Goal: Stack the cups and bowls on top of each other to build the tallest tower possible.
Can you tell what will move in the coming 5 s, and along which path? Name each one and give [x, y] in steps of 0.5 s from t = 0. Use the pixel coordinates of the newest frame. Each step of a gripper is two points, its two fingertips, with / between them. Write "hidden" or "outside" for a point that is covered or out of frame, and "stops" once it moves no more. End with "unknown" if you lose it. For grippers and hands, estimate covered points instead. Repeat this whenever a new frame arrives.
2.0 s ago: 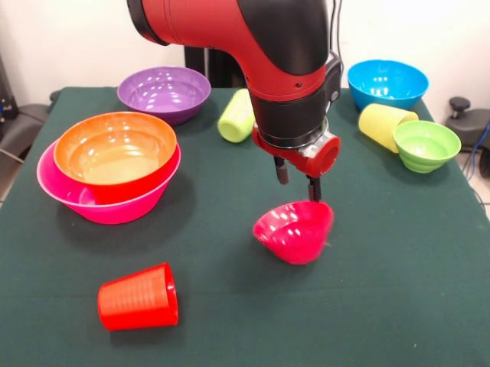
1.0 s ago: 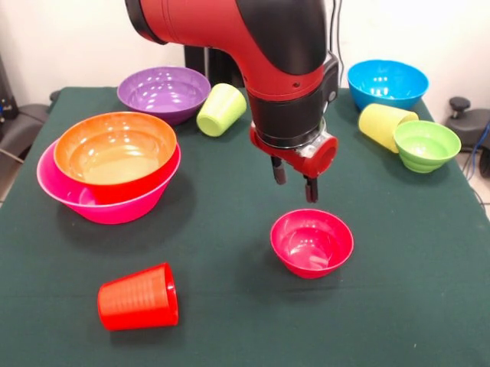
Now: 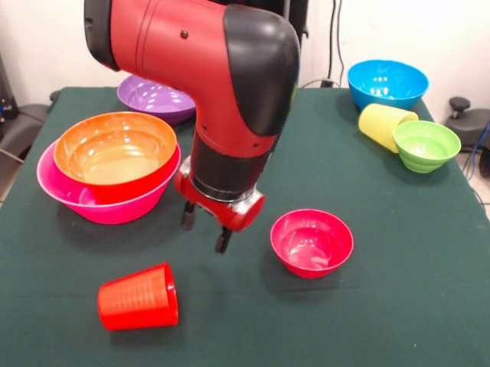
red cup: [139, 299] [139, 299] [134, 300] [125, 302] [116, 304] [123, 311] [122, 310] [149, 319] [193, 278] [215, 205] [222, 110]
gripper: [214, 249]/[191, 232] [199, 263]/[174, 244] [172, 276]/[146, 256] [142, 282]/[117, 260] [134, 292]/[109, 271] [125, 289]/[123, 287] [117, 287]/[117, 287] [136, 296]/[136, 296] [184, 262]/[184, 262] [203, 179]/[203, 179] [209, 88]/[209, 88]

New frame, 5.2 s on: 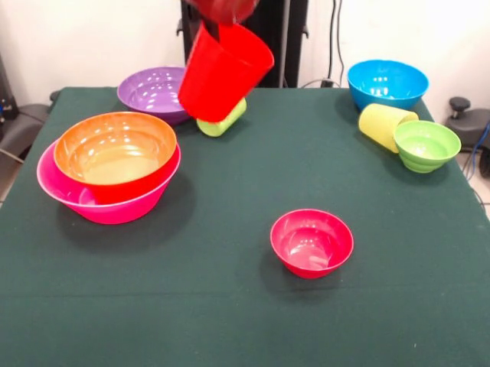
red cup: [224, 70] [196, 47] [155, 78] [135, 107] [140, 112] [141, 117] [139, 125] [135, 130] [136, 131] [136, 130] [138, 126]
gripper: [205, 54]/[205, 54] [177, 18]/[177, 18] [137, 63]/[137, 63] [119, 93]/[119, 93] [126, 95]/[126, 95] [126, 101]/[126, 101] [125, 111]/[125, 111] [118, 115]/[118, 115] [118, 116]/[118, 116] [119, 116]/[119, 116] [122, 112]/[122, 112]

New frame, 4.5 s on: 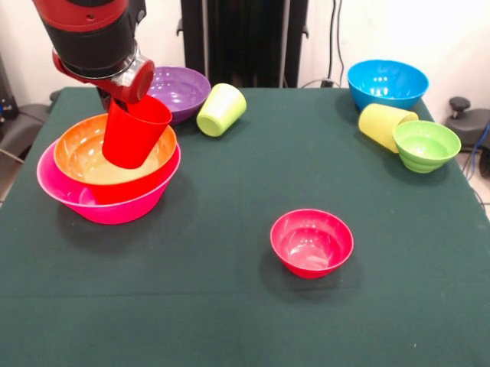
red cup: [136, 130] [138, 125] [140, 122] [140, 122] [132, 121] [118, 119] [121, 121] [139, 130] [145, 132] [135, 141] [113, 151]
gripper: [119, 116]/[119, 116] [122, 111]/[122, 111] [124, 108]/[124, 108] [123, 109]/[123, 109] [114, 107]/[114, 107] [98, 104]/[98, 104] [107, 111]/[107, 111] [126, 120]/[126, 120] [129, 121]/[129, 121] [136, 125]/[131, 123] [144, 125]/[118, 115]

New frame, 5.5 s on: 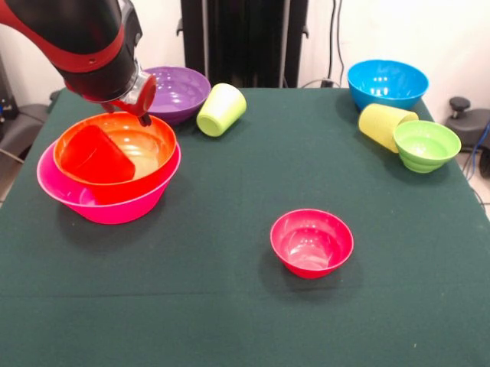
red cup: [96, 157] [128, 153] [144, 150] [144, 150] [143, 150] [139, 150] [146, 155] [149, 157] [139, 154] [122, 153] [122, 153]
gripper: [144, 124]/[118, 114] [144, 122]/[118, 112] [140, 131]/[116, 122] [140, 134]/[115, 124] [134, 128]/[109, 119] [138, 136]/[113, 127] [165, 149]/[140, 144] [168, 151]/[142, 146] [157, 147]/[131, 142] [126, 127]/[98, 123] [104, 115]/[75, 111]

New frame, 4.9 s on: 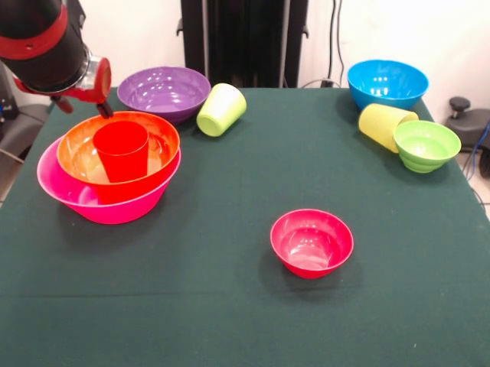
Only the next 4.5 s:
gripper: [106, 117]/[77, 112] [102, 113]/[74, 109] [115, 107]/[85, 103] [113, 140]/[74, 137] [225, 134]/[181, 134] [326, 134]/[282, 134] [323, 163]/[283, 159] [281, 200]/[246, 193] [264, 227]/[233, 217] [282, 224]/[252, 211]

